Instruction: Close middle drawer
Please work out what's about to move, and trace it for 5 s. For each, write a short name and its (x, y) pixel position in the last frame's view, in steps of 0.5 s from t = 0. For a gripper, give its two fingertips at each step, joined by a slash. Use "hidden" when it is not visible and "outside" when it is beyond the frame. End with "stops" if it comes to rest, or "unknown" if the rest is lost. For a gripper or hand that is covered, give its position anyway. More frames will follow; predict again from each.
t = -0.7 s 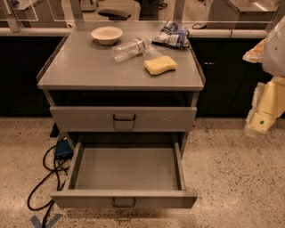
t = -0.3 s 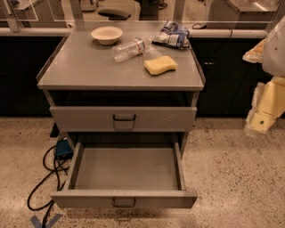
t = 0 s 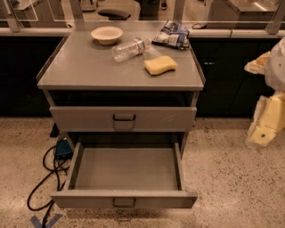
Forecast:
robot gripper: (245, 68)/(251, 146) (238, 113)/(238, 187) (230, 148)/(226, 214) (224, 167)/(218, 226) (213, 177)/(208, 226) (201, 187)/(197, 226) (198, 190)/(193, 226) (189, 195)/(184, 226) (169, 203)/(165, 226) (154, 206)/(151, 226) (155, 200)/(151, 226)

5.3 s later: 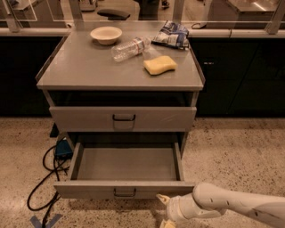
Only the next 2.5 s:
gray drawer with black handle: (126, 168) (126, 161) (127, 155) (127, 151) (127, 147) (127, 146)
robot gripper: (157, 195)/(152, 226) (160, 183)/(151, 220) (161, 173)/(149, 210) (159, 166)/(147, 201) (157, 157)/(145, 191) (158, 157)/(147, 191)

